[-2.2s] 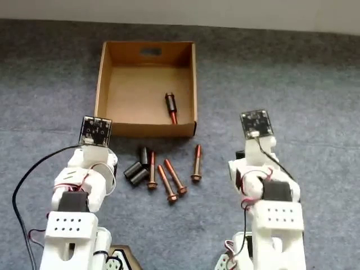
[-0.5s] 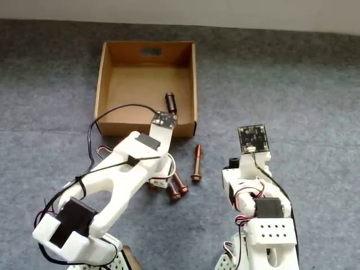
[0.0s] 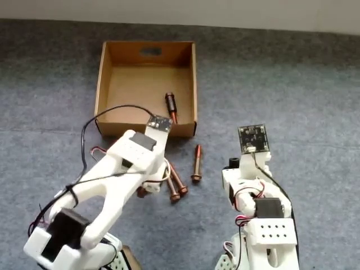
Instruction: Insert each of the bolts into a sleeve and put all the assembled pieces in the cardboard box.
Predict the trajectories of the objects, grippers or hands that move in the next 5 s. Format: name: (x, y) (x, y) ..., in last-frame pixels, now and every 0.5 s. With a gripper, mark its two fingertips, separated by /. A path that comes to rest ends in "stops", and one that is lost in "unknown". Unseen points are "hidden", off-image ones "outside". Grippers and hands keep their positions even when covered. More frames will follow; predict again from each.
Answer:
copper bolt: (148, 179) (139, 202) (142, 197) (145, 191) (145, 191) (146, 190) (148, 188) (151, 185) hidden hidden (152, 183)
left gripper: (142, 179)/(152, 184) (132, 197)/(135, 208) (132, 187)/(140, 197) (133, 177)/(145, 187) (129, 183)/(147, 195) (127, 184)/(146, 193) (126, 183)/(143, 190) (128, 180)/(143, 181) (135, 181)/(153, 179) (141, 182)/(159, 177) (138, 179)/(152, 172)

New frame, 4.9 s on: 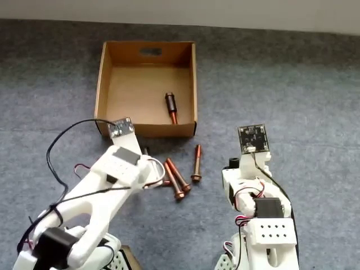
copper bolt: (152, 183) (153, 180) (150, 183) (139, 192) (133, 199) (132, 200) (133, 198) hidden hidden hidden hidden
black sleeve: (234, 165) (234, 165) (235, 165) (236, 165) (236, 165) (236, 165) (236, 165) (236, 165) (236, 165) (231, 156) (226, 144)
left gripper: (138, 179)/(152, 172) (135, 178)/(149, 170) (133, 178)/(149, 172) (129, 181)/(145, 180) (130, 183)/(143, 190) (131, 183)/(143, 191) (132, 183)/(142, 189) (130, 180)/(140, 185) (125, 175)/(134, 181) (127, 157)/(136, 161) (134, 134)/(145, 136)
right gripper: (228, 168)/(240, 167) (228, 168)/(240, 167) (229, 168)/(242, 167) (229, 168)/(242, 167) (229, 168)/(242, 167) (229, 168)/(242, 167) (229, 168)/(242, 167) (229, 168)/(242, 167) (229, 168)/(242, 167) (224, 159)/(238, 158) (218, 145)/(233, 145)

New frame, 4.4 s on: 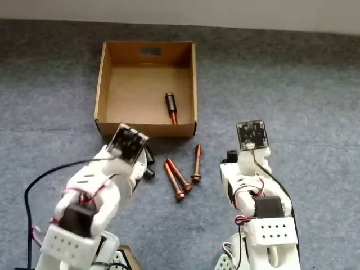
copper bolt: hidden hidden hidden (152, 92) (184, 91) (211, 91) (218, 96) (215, 94) (211, 95) (211, 95) (213, 99)
black sleeve: (232, 158) (227, 146) (222, 135) (217, 123) (216, 124) (216, 125) hidden (215, 127) (215, 127) (215, 127) hidden
left gripper: (126, 162)/(134, 166) (132, 138)/(143, 141) (139, 115)/(152, 116) (145, 91)/(161, 92) (178, 88)/(192, 90) (206, 87)/(219, 90) (213, 92)/(227, 96) (209, 90)/(223, 93) (206, 91)/(220, 94) (206, 91)/(220, 95) (208, 94)/(222, 98)
right gripper: (225, 161)/(238, 160) (220, 148)/(234, 147) (214, 135)/(229, 134) (209, 121)/(224, 121) (208, 122)/(224, 122) (208, 123)/(223, 123) stops

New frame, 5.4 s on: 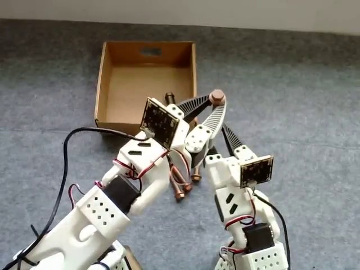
copper bolt: (215, 102) (215, 108) (214, 114) (211, 121) (211, 122) (213, 128) (211, 129) (214, 103) (185, 86) (174, 83) (178, 87)
black sleeve: hidden (212, 128) (211, 128) (211, 128) (210, 128) (213, 128) (211, 129) (214, 105) (184, 85) (171, 76) hidden
left gripper: (211, 98)/(224, 102) (211, 104)/(224, 108) (210, 109)/(223, 114) (208, 117)/(220, 122) (202, 114)/(219, 124) (199, 120)/(217, 132) (186, 127)/(205, 138) (100, 163)/(118, 163) (102, 172)/(120, 174) (103, 175)/(120, 179) (103, 175)/(120, 179)
right gripper: (206, 125)/(222, 125) (205, 126)/(220, 126) (204, 127)/(219, 127) (203, 127)/(219, 127) (203, 127)/(219, 127) (205, 126)/(222, 126) (204, 127)/(221, 127) (205, 105)/(223, 103) (178, 87)/(191, 85) (168, 82)/(179, 80) (172, 83)/(183, 81)

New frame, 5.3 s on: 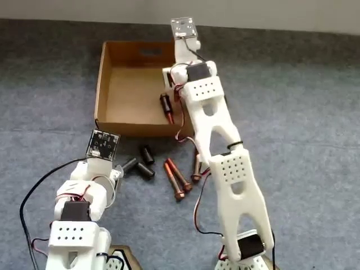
copper bolt with black sleeve: (167, 109) (166, 109) (170, 109) (171, 109) (171, 109) hidden hidden hidden (182, 107) stops
copper bolt: (177, 86) (177, 90) (179, 98) (179, 100) (180, 101) hidden hidden hidden (191, 101) stops
black sleeve: hidden hidden hidden hidden (180, 96) hidden hidden hidden (191, 95) stops
right gripper: (172, 81)/(182, 79) (171, 86)/(182, 84) (173, 95)/(188, 92) (173, 96)/(190, 93) (174, 95)/(191, 92) (169, 100)/(185, 96) (164, 106)/(178, 102) (175, 87)/(191, 84) (190, 71)/(208, 69) (213, 78)/(234, 76) (203, 141)/(222, 136)

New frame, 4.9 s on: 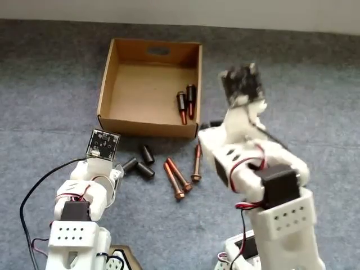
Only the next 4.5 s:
left gripper: (103, 175)/(120, 179) (99, 176)/(116, 178) (93, 176)/(110, 177) stops
right gripper: (206, 127)/(227, 123) (182, 172)/(196, 164) (152, 177)/(163, 166) (145, 177)/(154, 167) (154, 178)/(162, 169) (178, 178)/(188, 171) (203, 178)/(213, 173) (223, 179)/(234, 175) (224, 184)/(235, 181) (224, 186)/(235, 182)

